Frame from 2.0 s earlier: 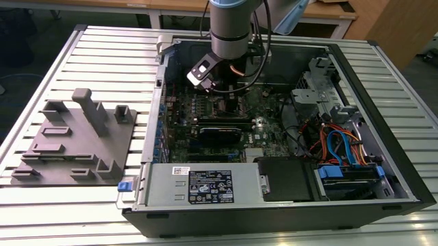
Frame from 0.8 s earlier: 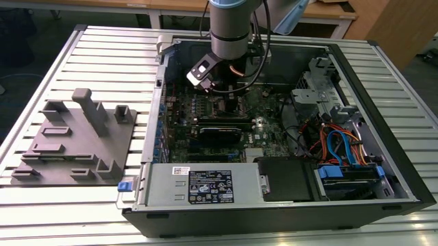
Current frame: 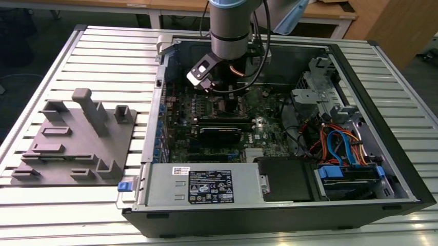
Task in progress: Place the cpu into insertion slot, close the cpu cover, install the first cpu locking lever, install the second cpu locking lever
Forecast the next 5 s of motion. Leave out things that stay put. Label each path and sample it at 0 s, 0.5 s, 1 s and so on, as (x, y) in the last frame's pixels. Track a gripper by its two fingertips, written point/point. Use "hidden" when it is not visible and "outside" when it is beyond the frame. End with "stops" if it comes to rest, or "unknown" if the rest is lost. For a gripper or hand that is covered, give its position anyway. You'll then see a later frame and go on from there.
gripper: (229, 119)/(227, 107) (229, 119)/(227, 106) (229, 120)/(227, 106) (229, 120)/(227, 106) (229, 119)/(227, 105) (229, 119)/(227, 105) (229, 118)/(227, 104) (229, 117)/(227, 103) (228, 115)/(227, 104) (228, 112)/(227, 106) (227, 109)/(227, 109)

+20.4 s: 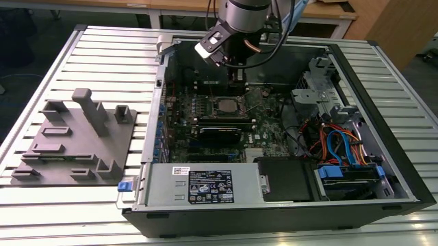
gripper: (231, 96)/(231, 96) (231, 95)/(231, 95) (231, 95)/(231, 95) (232, 95)/(232, 95) (232, 94)/(232, 94) (232, 93)/(232, 93) (232, 93)/(232, 93) (233, 93)/(232, 93) (235, 93)/(235, 93) (238, 93)/(238, 93) (239, 92)/(239, 92)

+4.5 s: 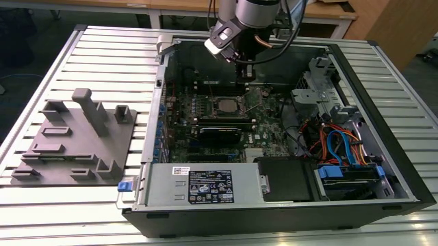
gripper: (238, 93)/(238, 93) (239, 92)/(239, 92) (240, 92)/(240, 92) (241, 92)/(241, 92) (242, 94)/(242, 94) (243, 95)/(243, 95) (249, 95)/(249, 95) (251, 95)/(251, 95) (254, 95)/(254, 95) (255, 95)/(255, 95) (258, 95)/(258, 95)

